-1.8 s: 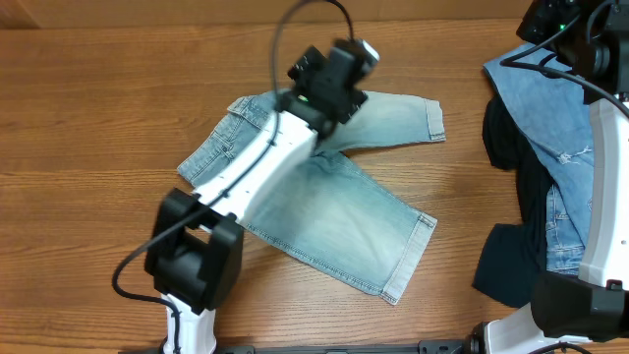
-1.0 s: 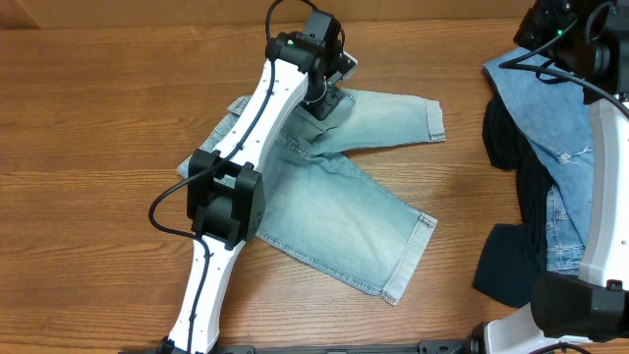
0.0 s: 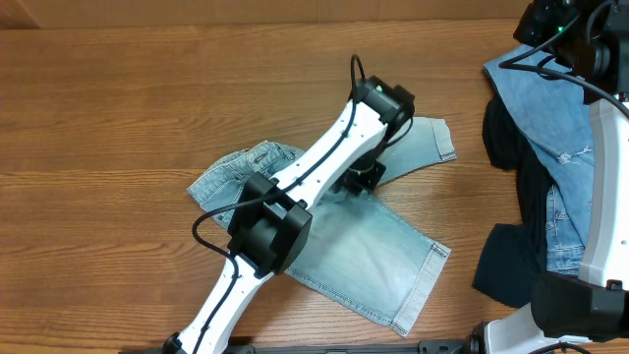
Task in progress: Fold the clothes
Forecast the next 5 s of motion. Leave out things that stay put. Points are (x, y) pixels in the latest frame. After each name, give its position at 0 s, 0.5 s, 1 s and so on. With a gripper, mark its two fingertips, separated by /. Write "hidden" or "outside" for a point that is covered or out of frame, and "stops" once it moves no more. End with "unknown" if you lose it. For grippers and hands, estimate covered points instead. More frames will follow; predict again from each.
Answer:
light blue denim shorts: (332, 218) (329, 212) (329, 212) (329, 212) (329, 212) (329, 212) (329, 212) (329, 212) (325, 206) (321, 200) (289, 187)
robot's left gripper: (340, 189)/(347, 193) (363, 180)/(365, 181) (240, 88)/(272, 89) (301, 130)/(322, 129) (308, 126)/(319, 129) (259, 119)/(287, 120) (316, 135)/(335, 138) (245, 117)/(268, 121) (265, 126)/(290, 129) (278, 121)/(278, 121) (163, 114)/(204, 113)
robot's right gripper: (532, 15)/(532, 15) (533, 11)/(533, 11) (532, 12)/(533, 12) (532, 14)/(532, 14) (532, 13)/(532, 14) (532, 14)/(532, 14) (531, 15)/(532, 15) (531, 15)/(532, 16) (530, 17)/(531, 18) (525, 26)/(526, 27) (475, 46)/(476, 46)

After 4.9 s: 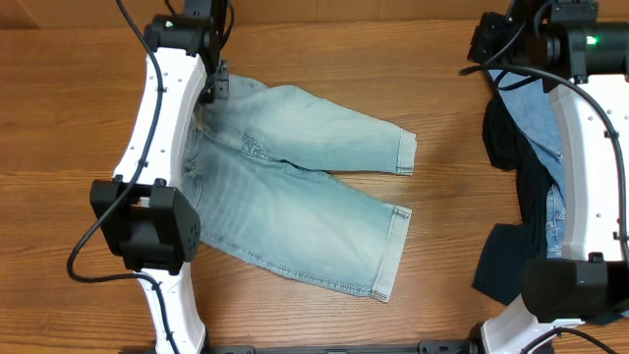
light blue denim shorts: (290, 187) (286, 186) (282, 185) (281, 185) (281, 185) (291, 177) (307, 163) stops
robot's left gripper: (190, 95)/(197, 96) (194, 97)/(205, 96) (206, 97)/(206, 97) (206, 99)/(206, 99) (206, 97)/(206, 97) (206, 99)/(206, 99) (206, 102)/(206, 102) (202, 136)/(203, 136) (206, 90)/(206, 90) (209, 82)/(232, 73) (197, 86)/(230, 74)
robot's right gripper: (476, 44)/(477, 44) (426, 101)/(427, 101) (394, 138)/(394, 138) (397, 116)/(397, 116) (376, 140)/(376, 140) (369, 132)/(369, 132) (417, 104)/(417, 104) (458, 86)/(458, 86) (435, 109)/(435, 109) (446, 62)/(462, 70) (438, 60)/(458, 71)

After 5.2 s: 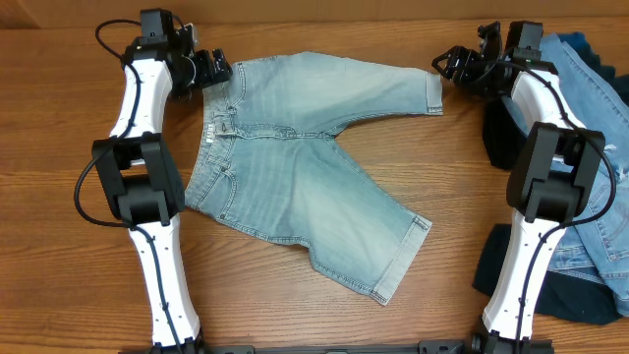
light blue denim shorts: (307, 163) (307, 163) (310, 170) (314, 177) (317, 184) (321, 189) (325, 194) (324, 191) (323, 186) (316, 179) (297, 169)
robot's left gripper: (197, 83)/(230, 70) (217, 72)/(221, 71) (215, 67)/(215, 67) (198, 113)/(198, 113) (221, 176)/(222, 176) (218, 161)/(221, 161) (227, 144)/(235, 144) (259, 122)/(267, 123) (259, 154)/(259, 154) (242, 138)/(242, 138) (222, 140)/(222, 140)
robot's right gripper: (434, 63)/(455, 75) (421, 74)/(423, 75) (435, 49)/(436, 49) (429, 67)/(429, 67) (431, 63)/(431, 63) (431, 62)/(432, 62) (418, 66)/(418, 66) (401, 71)/(401, 71) (392, 78)/(393, 78) (370, 48)/(370, 48) (357, 86)/(357, 85)

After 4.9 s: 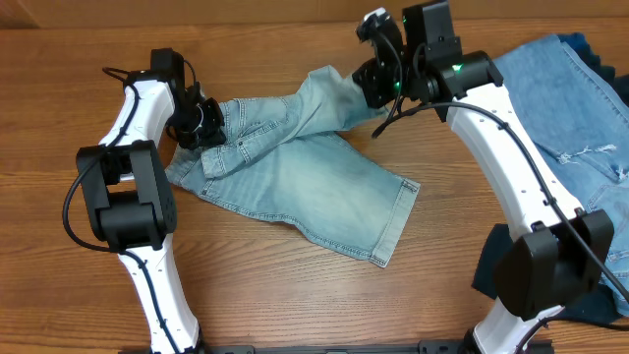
light blue denim shorts: (297, 167) (297, 175) (296, 179) (295, 181) (295, 182) (293, 190) (273, 212) (255, 232) (260, 235) stops
robot's left gripper: (222, 140)/(222, 140) (221, 142)/(221, 142) (221, 142)/(221, 141) (221, 142)/(221, 142) (219, 144)/(219, 144) (216, 151)/(216, 151) (204, 161)/(204, 161) stops
robot's right gripper: (356, 78)/(356, 78) (380, 144)/(380, 144) (394, 191)/(401, 187) (347, 153)/(390, 141) (336, 140)/(358, 130) (341, 160)/(341, 160) (320, 208)/(320, 207) (293, 307)/(297, 277) (281, 241)/(281, 241) (307, 257)/(307, 257) (315, 276)/(315, 276)

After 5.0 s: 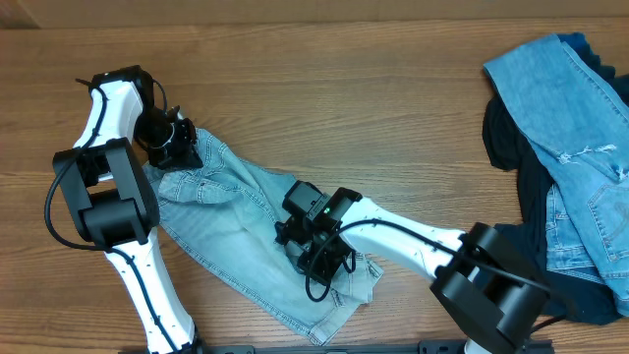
light blue denim shorts: (260, 235) (260, 237) (308, 198) (346, 167) (346, 166) (334, 163) (326, 162) (331, 167) (336, 171) stops
robot's left gripper: (201, 165)/(201, 165) (199, 170)/(199, 170) (170, 101)/(170, 101) (181, 109)/(182, 109) (257, 169)/(257, 169) (230, 156)/(231, 156) (225, 121)/(227, 121) (226, 125)/(227, 126) (260, 176)/(262, 176) (226, 165)/(268, 184) (235, 164)/(273, 195)
robot's right gripper: (315, 276)/(315, 276) (332, 265)/(333, 265) (344, 205)/(344, 205) (430, 147)/(430, 147) (433, 123)/(433, 123) (378, 141)/(411, 140) (321, 160)/(343, 144) (345, 153)/(345, 153) (338, 178)/(338, 178) (338, 172)/(338, 172) (333, 164)/(334, 164)

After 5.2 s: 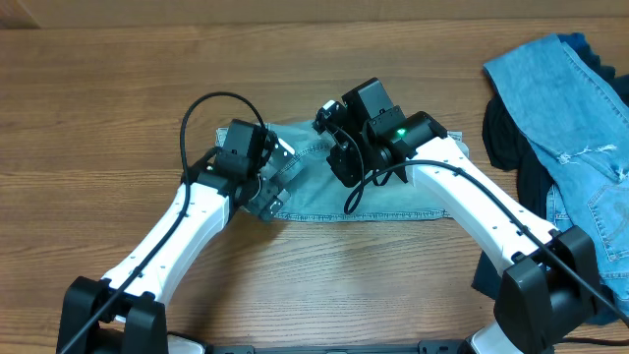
robot's left gripper: (240, 167)/(275, 197) (236, 166)/(237, 166) (223, 157)/(223, 158) (222, 181)/(222, 181) (220, 179)/(220, 180) (220, 179)/(220, 179) (221, 178)/(221, 178) (219, 178)/(219, 178) (207, 171)/(207, 172) (195, 148)/(234, 181) (265, 170)/(268, 171)
robot's right gripper: (333, 163)/(333, 163) (335, 169)/(335, 169) (334, 171)/(334, 171) (364, 137)/(402, 126) (446, 143)/(468, 161) (439, 162)/(442, 166) (438, 86)/(438, 86) (424, 164)/(425, 164) (424, 200)/(464, 220) (433, 167)/(456, 177) (418, 186)/(434, 192)

